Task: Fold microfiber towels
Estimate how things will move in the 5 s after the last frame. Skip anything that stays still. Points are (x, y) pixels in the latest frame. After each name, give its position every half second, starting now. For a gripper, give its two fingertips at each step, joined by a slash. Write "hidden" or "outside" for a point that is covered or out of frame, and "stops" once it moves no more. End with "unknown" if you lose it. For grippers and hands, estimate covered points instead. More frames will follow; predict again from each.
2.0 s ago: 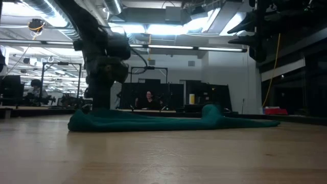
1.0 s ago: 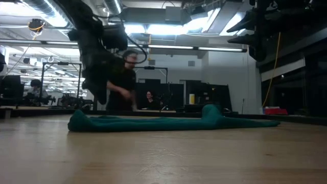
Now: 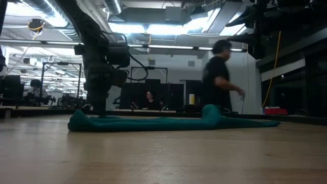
teal microfiber towel: (166, 123) (153, 121) (140, 119) (132, 118) (138, 121) stops
robot's left gripper: (102, 117)/(103, 115) (103, 118)/(103, 117) (108, 80)/(108, 80) (98, 85)/(98, 84) (116, 83)/(117, 80) (122, 81)/(122, 81) (125, 97)/(125, 97) (124, 97)/(124, 97) (117, 106)/(117, 106) (114, 109)/(114, 109) (118, 106)/(118, 106)
robot's right gripper: (226, 27)/(226, 40) (226, 28)/(226, 39) (226, 27)/(227, 38) (226, 27)/(226, 37) (222, 36)/(223, 44) (221, 77)/(225, 82) (200, 94)/(206, 97) (202, 108)/(209, 112) (199, 115)/(205, 118) (197, 112)/(203, 114) (199, 118)/(203, 120)

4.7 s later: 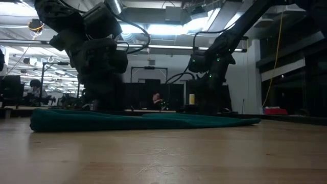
teal microfiber towel: (138, 121) (141, 121) (155, 121) (171, 119) (173, 120) (169, 119) (166, 118) (164, 118) (166, 119) (173, 124) (176, 127)
robot's left gripper: (116, 107)/(116, 107) (118, 106)/(118, 106) (115, 109)/(115, 109) (110, 122)/(110, 122) (125, 112)/(125, 112) (106, 129)/(106, 129) (155, 80)/(155, 80) (213, 97)/(213, 97) (209, 123)/(209, 123) (146, 126)/(146, 126) (109, 56)/(109, 56)
robot's right gripper: (198, 117)/(204, 119) (201, 120)/(201, 120) (212, 114)/(212, 114) (218, 112)/(218, 112) (238, 108)/(243, 109) (240, 106)/(243, 108) (226, 72)/(229, 76) (242, 27)/(244, 32) (250, 16)/(250, 21) (249, 12)/(249, 18) (259, 57)/(258, 61)

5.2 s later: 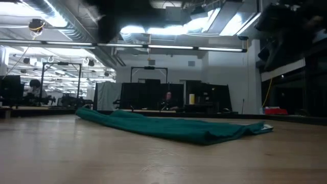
teal microfiber towel: (176, 127) (156, 131) (136, 135) (120, 139) (119, 140) (119, 140) (118, 141) (117, 141) (112, 143) (105, 142) (108, 149)
robot's left gripper: (169, 25)/(169, 25) (230, 104)/(230, 104) (156, 141)/(156, 141) (88, 87)/(88, 86) (56, 103)/(58, 101) outside outside outside outside outside outside
robot's right gripper: (270, 70)/(267, 72) (293, 66)/(281, 73) (292, 39)/(282, 47) (290, 31)/(276, 40) (270, 39)/(248, 49) (237, 69)/(213, 79) (248, 119)/(218, 124) (241, 112)/(211, 116) (222, 163)/(186, 158) (201, 165)/(200, 165) (211, 166)/(202, 166)

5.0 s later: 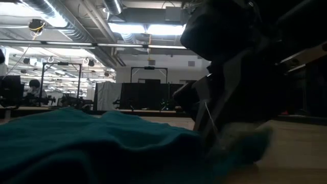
teal microfiber towel: (108, 149) (111, 150) (105, 149) (98, 147) (89, 142) (82, 138) (87, 136) (96, 126) (91, 86) (90, 94) (103, 100)
robot's left gripper: outside outside outside outside outside (4, 180)/outside outside outside (62, 28)/(62, 28) (34, 52)/(34, 52) (67, 61)/(67, 61)
robot's right gripper: (211, 166)/(202, 166) (204, 161)/(188, 161) (195, 161)/(190, 161) (184, 152)/(174, 152) (155, 137)/(152, 139) (157, 135)/(152, 138) (159, 138)/(156, 139) (191, 131)/(190, 131) (162, 49)/(162, 49) (151, 69)/(151, 69) (150, 66)/(150, 66)

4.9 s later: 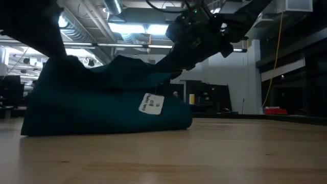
teal microfiber towel: (104, 100) (99, 99) (85, 105) (80, 114) (79, 118) (79, 118) (79, 118) (79, 118) (103, 119) (122, 121) (139, 122)
robot's left gripper: (65, 62)/(65, 62) (59, 66)/(59, 66) (58, 71)/(58, 71) (67, 69)/(68, 69) (43, 77)/(43, 77) (59, 67)/(59, 67) (30, 73)/(30, 73) (102, 102)/(102, 102) (159, 122)/(159, 122) (173, 97)/(173, 97) (171, 126)/(171, 126)
robot's right gripper: (151, 68)/(151, 68) (144, 64)/(144, 64) (143, 59)/(143, 60) (141, 60)/(139, 66) (140, 53)/(138, 57) (136, 58)/(136, 61) (178, 36)/(173, 47) (206, 1)/(201, 10) outside outside outside

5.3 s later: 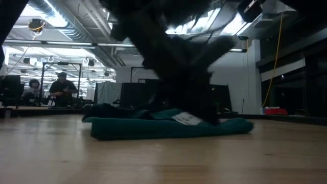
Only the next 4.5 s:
teal microfiber towel: (165, 125) (166, 124) (166, 124) (166, 124) (164, 123) (163, 122) (163, 122) (153, 120) stops
robot's left gripper: (216, 122)/(216, 122) (131, 62)/(131, 62) (96, 96)/(96, 96) (106, 123)/(106, 123) (134, 110)/(134, 110) (163, 101)/(163, 101) (158, 115)/(158, 115) (155, 112)/(155, 112) (169, 102)/(169, 102) (173, 116)/(173, 116)
robot's right gripper: outside (243, 18)/(240, 23) (220, 29)/(214, 37) (220, 24)/(215, 31) (223, 22)/(220, 26) (227, 19)/(224, 22) (227, 18)/(225, 20) (230, 15)/(228, 17) (231, 18)/(229, 20) (231, 17)/(231, 17)

